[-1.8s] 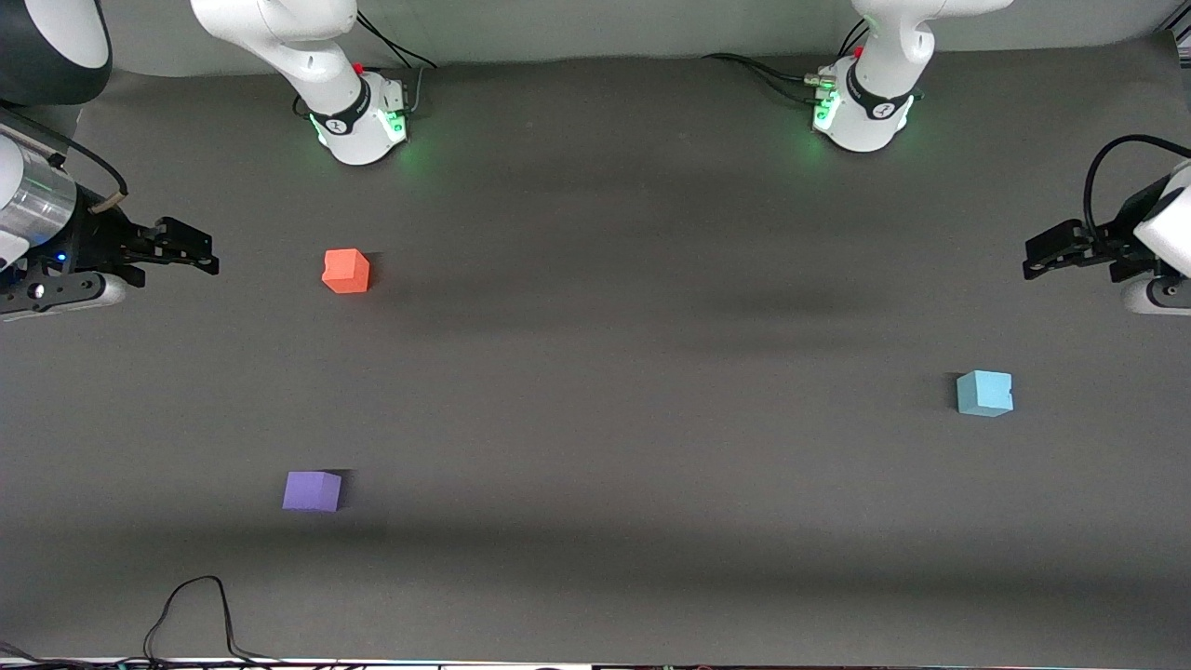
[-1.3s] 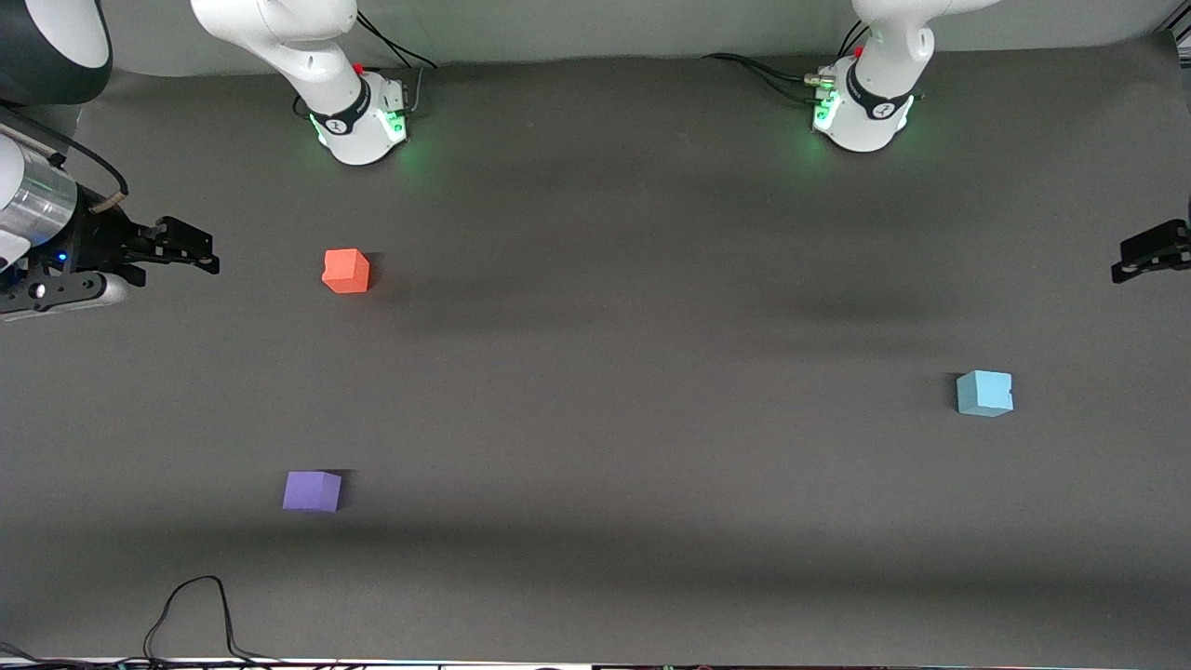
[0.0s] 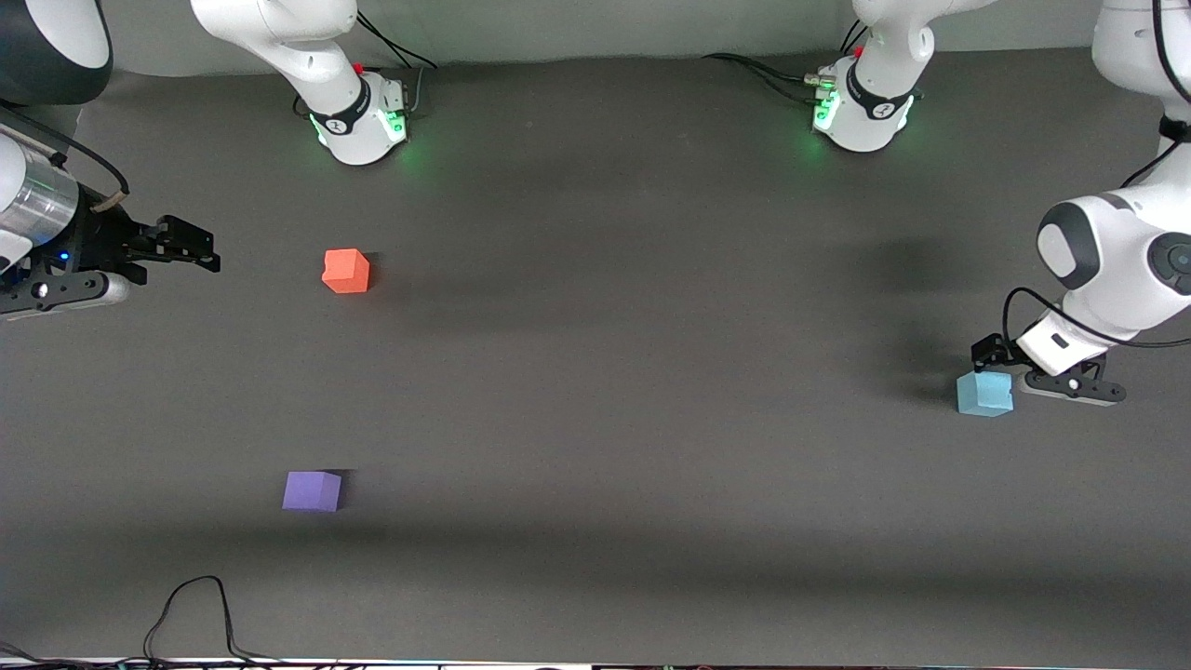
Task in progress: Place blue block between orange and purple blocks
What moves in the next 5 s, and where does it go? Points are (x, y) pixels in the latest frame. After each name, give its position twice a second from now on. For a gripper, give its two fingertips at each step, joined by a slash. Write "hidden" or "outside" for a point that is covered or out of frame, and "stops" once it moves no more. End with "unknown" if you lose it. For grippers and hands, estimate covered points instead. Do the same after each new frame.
light blue block: (984, 393) (984, 393) (984, 393) (988, 384) (993, 375) (811, 347) (657, 324) (581, 330) (573, 336) stops
robot's left gripper: (981, 367)/(1037, 376) (969, 381)/(1024, 391) (967, 388)/(1014, 396) (984, 397)/(1015, 403) (1030, 372)/(1068, 376) (796, 345)/(829, 343) (611, 330)/(640, 326) (561, 335)/(587, 333) (558, 336)/(588, 334) (562, 347)/(614, 340) (732, 337)/(797, 330)
robot's right gripper: (149, 277)/(216, 265) (149, 277)/(216, 266) (150, 277)/(217, 266) (150, 278)/(217, 266) (151, 278)/(218, 267) (151, 278)/(218, 267) (151, 278)/(218, 267) (152, 278)/(219, 267) (153, 279)/(219, 267) (154, 279)/(220, 267) (232, 266)/(297, 252)

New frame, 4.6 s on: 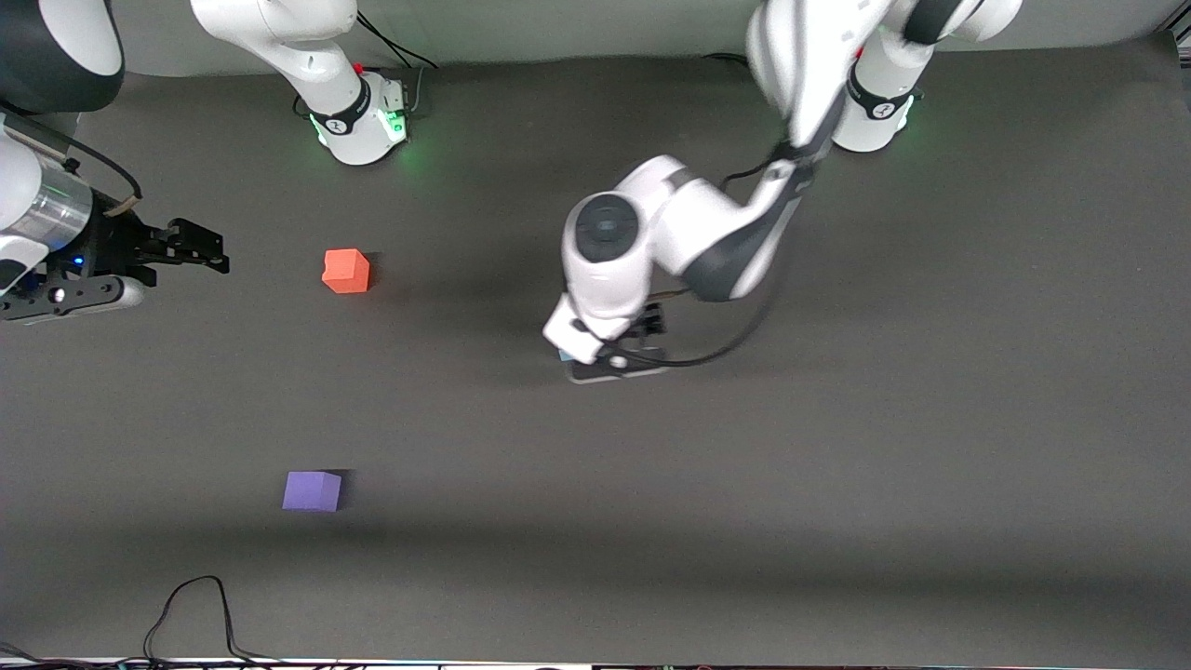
light blue block: (573, 337) (573, 337) (573, 337) (573, 337) (573, 337) (573, 337) (572, 337) (567, 338) (535, 325) (426, 299) (311, 312)
robot's left gripper: (584, 348)/(641, 339) (812, 321)/(879, 316) (986, 288)/(1057, 287) (1023, 264)/(1102, 264) stops
robot's right gripper: (159, 279)/(226, 267) (291, 248)/(356, 236) (453, 216)/(519, 203) (522, 271)/(578, 258) (537, 307)/(587, 297) (537, 335)/(583, 328) (542, 338)/(586, 334) (556, 342)/(584, 342) (529, 331)/(562, 331) (421, 285)/(461, 281) (223, 312)/(262, 301)

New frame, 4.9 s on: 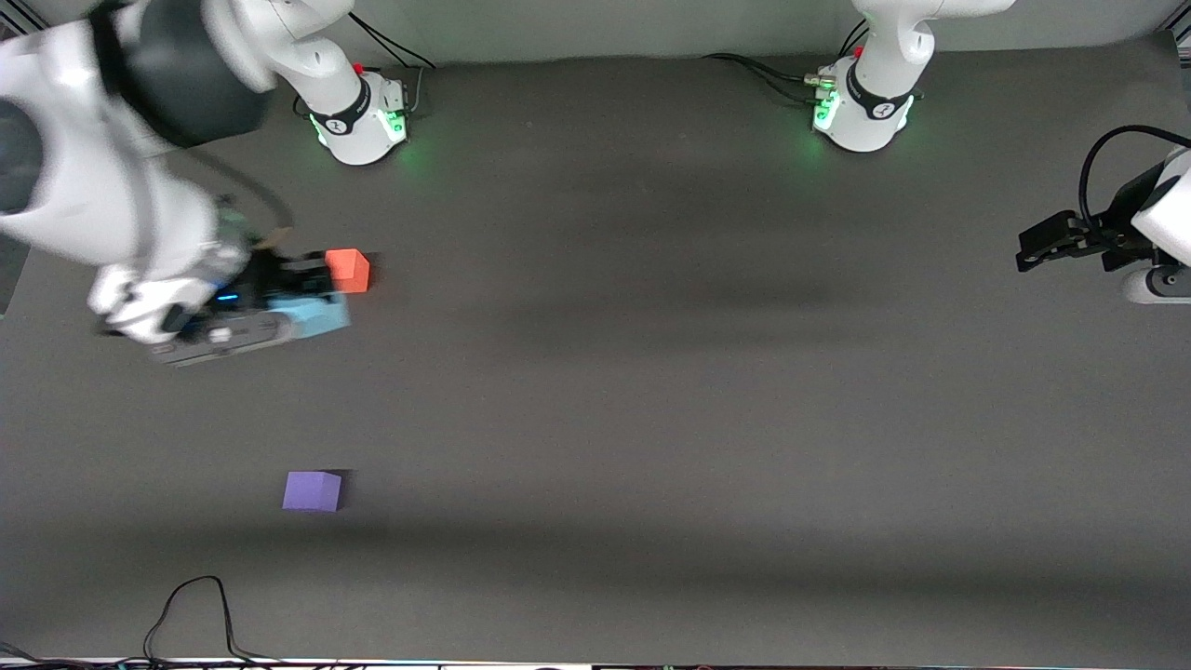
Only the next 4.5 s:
light blue block: (311, 305) (312, 331) (314, 357) (317, 378) (330, 381) stops
robot's right gripper: (290, 306)/(331, 296) (156, 311)/(192, 301) (251, 366)/(282, 357) (303, 379)/(330, 374) (317, 382)/(342, 378) (309, 382)/(352, 374) (250, 367)/(299, 348) (188, 321)/(246, 297) (192, 292)/(258, 271) (187, 288)/(250, 270)

